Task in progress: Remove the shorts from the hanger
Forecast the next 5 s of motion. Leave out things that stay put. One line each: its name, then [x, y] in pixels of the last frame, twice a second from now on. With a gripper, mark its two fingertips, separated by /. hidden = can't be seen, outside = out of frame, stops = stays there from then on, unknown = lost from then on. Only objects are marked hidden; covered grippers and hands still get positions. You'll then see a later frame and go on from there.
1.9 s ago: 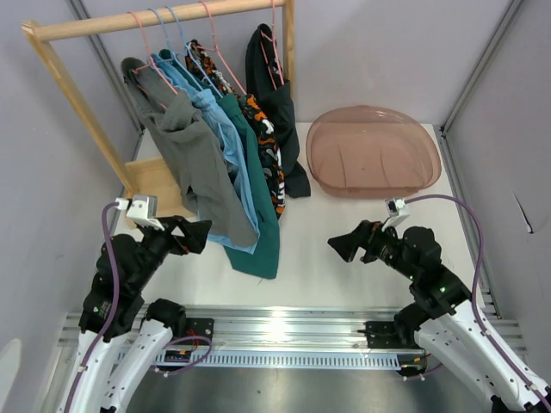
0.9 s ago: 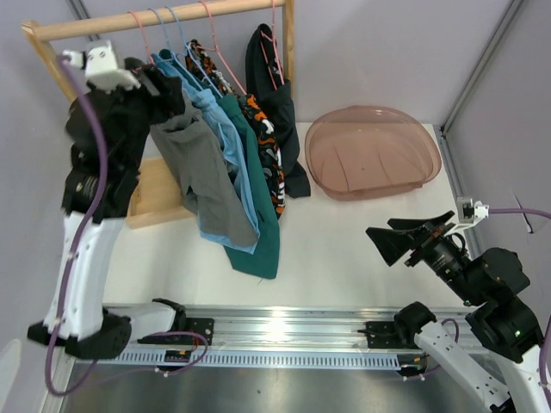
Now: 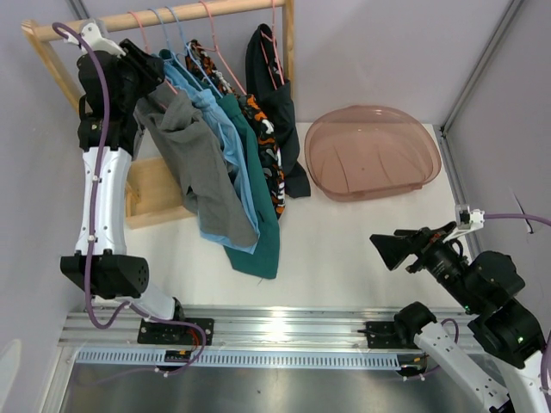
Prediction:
grey shorts: [195, 155] [192, 152] [181, 139] [166, 149] [162, 170] [163, 174] [164, 186] [164, 192] [164, 204] [171, 206] [190, 213]
light blue shorts: [213, 157] [208, 154] [204, 153] [202, 155] [201, 155] [201, 155] [201, 155] [201, 155] [201, 155] [201, 155] [199, 143]
dark teal shorts: [234, 168] [227, 168] [222, 168] stops
orange camouflage shorts: [245, 129] [240, 134] stops
pink wire hanger: [157, 74] [160, 73] [147, 62] [128, 81] [123, 98] [122, 103] [123, 121] [119, 139] [122, 150] [126, 183] [100, 181]
robot's left gripper: [150, 69]/[162, 61] [168, 63]/[168, 63] [152, 47]/[152, 47] [135, 71]/[135, 71] [131, 93]/[131, 93] [131, 96]/[131, 96] [127, 103]/[127, 103] [118, 104]/[118, 104] [120, 113]/[120, 113] [129, 153]/[129, 153] [84, 143]/[84, 143]
robot's right gripper: [372, 234]/[396, 230] [366, 236]/[390, 233] [363, 232]/[386, 228] [260, 198]/[286, 180] [170, 223]/[201, 192] [149, 229]/[177, 205] [179, 244]/[179, 244] [184, 294]/[184, 294] [181, 310]/[181, 310] [154, 216]/[154, 216] [197, 224]/[197, 224]

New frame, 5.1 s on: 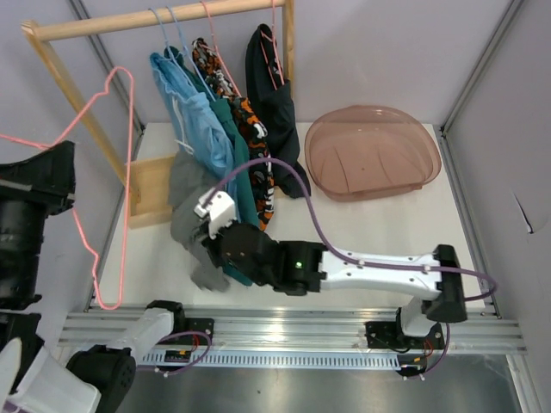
grey shorts: [195, 215] [284, 230] [347, 120] [351, 149] [359, 156] stops
light blue shorts: [198, 139] [201, 156] stops
pink wire hanger: [93, 176] [140, 179] [143, 179] [138, 162] [131, 89] [139, 79] [136, 88] [132, 86] [123, 88] [121, 88] [129, 86]
robot's left gripper: [71, 139]/[71, 139] [137, 152]/[137, 152] [133, 152]/[133, 152] [137, 142]/[137, 142] [128, 65]/[128, 65] [135, 62]/[135, 62] [119, 90]/[146, 79] [98, 77]/[124, 68] [155, 78]/[171, 70] [172, 72]/[186, 67] [186, 76]/[196, 72]
robot's right gripper: [201, 232]/[201, 232] [284, 98]/[284, 98] [379, 3]/[379, 3] [353, 116]/[374, 120] [315, 208]/[343, 210] [303, 235]/[330, 232] [302, 243]/[331, 238] [302, 247]/[331, 242] [305, 249]/[335, 244] [308, 247]/[338, 243] [313, 244]/[344, 241]

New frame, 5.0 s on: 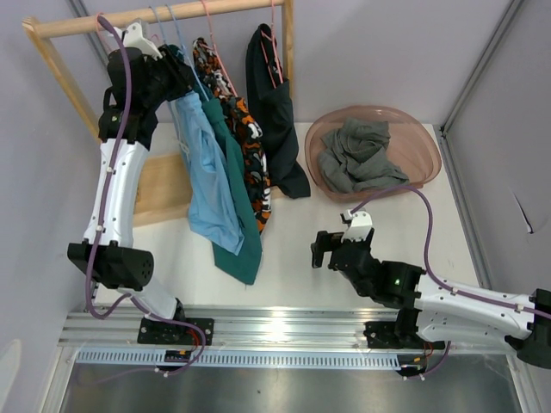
light blue shorts: [204, 158] [193, 153] [174, 146] [169, 159] [168, 170] [176, 188] [189, 188] [189, 192] [199, 211] [268, 190] [353, 127]
orange camouflage shorts: [238, 138] [235, 143] [235, 143] [235, 141] [239, 136] [245, 129] stops
blue wire hanger: [176, 71] [175, 69] [151, 65] [143, 86] [136, 108] [137, 127] [141, 139] [142, 167] [144, 152] [151, 145] [156, 143]
robot's left gripper: [187, 76]/[196, 72] [184, 77]/[184, 77] [159, 75]/[159, 75] [157, 97]/[157, 97] [150, 111]/[150, 111] [149, 125]/[149, 125] [147, 121]/[147, 121] [147, 157]/[147, 157] [153, 146]/[153, 146] [155, 134]/[155, 134] [161, 137]/[161, 137]
robot's right gripper: [314, 244]/[344, 241] [315, 244]/[345, 241] [247, 220]/[280, 203] [151, 228]/[187, 202] [173, 210]/[176, 208] [201, 285]/[202, 284] [210, 285]/[211, 285] [195, 154]/[195, 153] [226, 202]/[226, 202] [282, 119]/[283, 119] [373, 15]/[374, 15]

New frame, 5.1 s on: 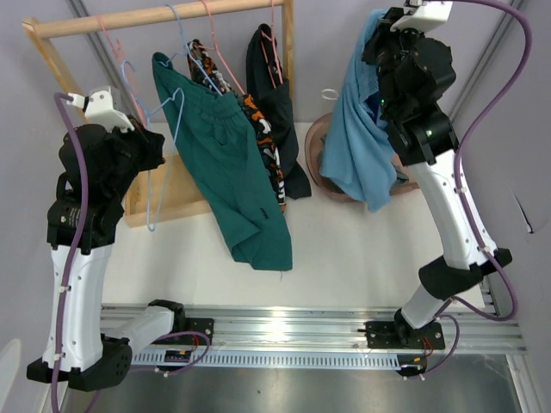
light blue shorts: [360, 120] [349, 153] [336, 163] stops
dark teal shorts: [227, 167] [227, 167] [224, 164] [218, 167] [218, 168] [217, 171] stops
pink wire hanger: [128, 84] [128, 84] [129, 84] [129, 84] [129, 84] [129, 84] [125, 84] [118, 84] [110, 86] stops
blue wire hanger: [157, 143] [155, 131] [156, 90] [144, 110] [134, 114] [140, 75] [139, 71] [137, 78] [131, 84] stops
robot's left gripper: [161, 136]/[161, 136] [160, 125]/[160, 125] [155, 85]/[155, 85] [147, 114]/[147, 114] [130, 116]/[130, 116] [142, 55]/[142, 55] [133, 71]/[140, 69] [123, 99]/[149, 88] [109, 90]/[135, 80] [174, 91]/[192, 84] [191, 72]/[204, 66]
robot's right gripper: [378, 16]/[379, 16] [366, 106]/[379, 109] [339, 182]/[365, 190] [343, 188]/[369, 195] [338, 197]/[364, 203] [336, 211]/[363, 216] [336, 214]/[362, 218] [339, 221]/[366, 224] [347, 225]/[374, 228] [351, 229]/[379, 233] [352, 229]/[381, 233]

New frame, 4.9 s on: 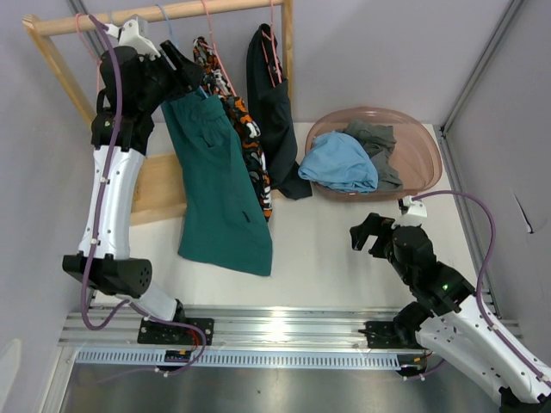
dark teal shorts: [217, 174] [205, 170] [193, 168] [189, 180] [189, 187] [194, 202] [202, 220] [209, 224] [258, 197] [341, 141] [378, 98]
orange camouflage shorts: [237, 131] [234, 134] [231, 145] [227, 153] [229, 153] [231, 156] [237, 158] [239, 156] [240, 150] [246, 150] [250, 153]
blue wire hanger: [183, 66] [184, 64] [172, 66] [163, 89] [160, 103] [167, 129] [168, 146] [162, 176] [164, 202] [171, 206] [173, 200]
robot's left gripper: [186, 76]/[203, 69] [204, 69]/[204, 69] [184, 74]/[184, 74] [175, 97]/[175, 97] [174, 111]/[174, 111] [174, 128]/[174, 128] [170, 130]/[170, 130] [159, 149]/[159, 149] [165, 183]/[165, 183] [173, 191]/[173, 191] [177, 189]/[177, 189]
robot's right gripper: [352, 229]/[381, 233] [352, 229]/[381, 233] [321, 212]/[349, 205] [214, 228]/[247, 202] [168, 226]/[202, 203] [192, 243]/[192, 243] [197, 307]/[197, 307] [205, 209]/[205, 209] [273, 133]/[273, 133] [380, 6]/[380, 6] [435, 1]/[435, 1]

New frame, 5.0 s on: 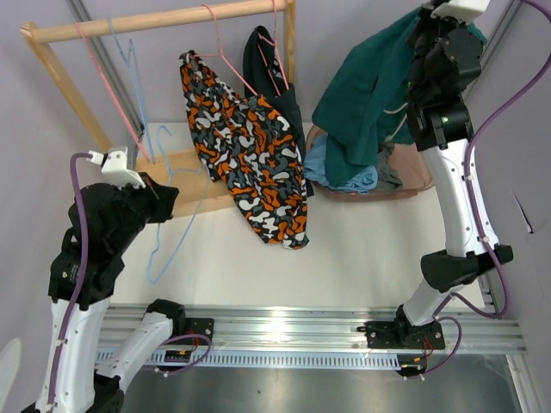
grey shorts: [364, 155] hidden [383, 172] stops
light blue shorts: [338, 163] [338, 163] [337, 157] [340, 150] stops
dark teal shorts: [379, 96] [364, 139] [366, 155] [367, 163] [367, 165] stops
orange camouflage shorts: [250, 153] [250, 153] [250, 153] [248, 152] [247, 151] [247, 151] [247, 151] [237, 149] [220, 152] [213, 157] [206, 153]
pink wire hanger: [114, 89] [114, 89] [114, 89] [114, 87] [110, 86] [106, 87] [102, 89] [102, 91] hidden [108, 91] [110, 92]
blue wire hanger: [137, 89] [139, 89] [139, 89] [138, 87] [134, 86] [127, 86] [124, 86] [122, 87] [140, 88] [145, 89] [140, 89]
blue wire hanger: [173, 201] [178, 150] [166, 99] [157, 81] [158, 81] [157, 82] [151, 84] [148, 86] [157, 86] stops
pink wire hanger: [226, 67] [226, 67] [226, 67] [226, 64] [226, 63] [226, 63] [226, 63] [227, 59] [206, 63] [193, 73] [184, 94]
translucent pink basin: [374, 154] [374, 154] [376, 170] [377, 176] stops
robot's left gripper: [177, 189]/[177, 189] [179, 141]/[179, 141] [164, 70]/[164, 70] [155, 75]/[155, 75] [139, 80]/[167, 70] [200, 80]/[221, 73] [227, 70]/[241, 63] [240, 64]/[240, 64] [209, 64]/[209, 64] [206, 83]/[206, 83] [191, 90]/[191, 90]
robot's right gripper: [435, 2]/[435, 2] [359, 129]/[387, 137] [320, 207]/[347, 209] [332, 221]/[360, 224] [339, 223]/[367, 225] [352, 229]/[380, 232] [357, 231]/[386, 235] [357, 231]/[386, 234] [274, 216]/[303, 198] [206, 219]/[238, 196] [210, 223]/[210, 223]

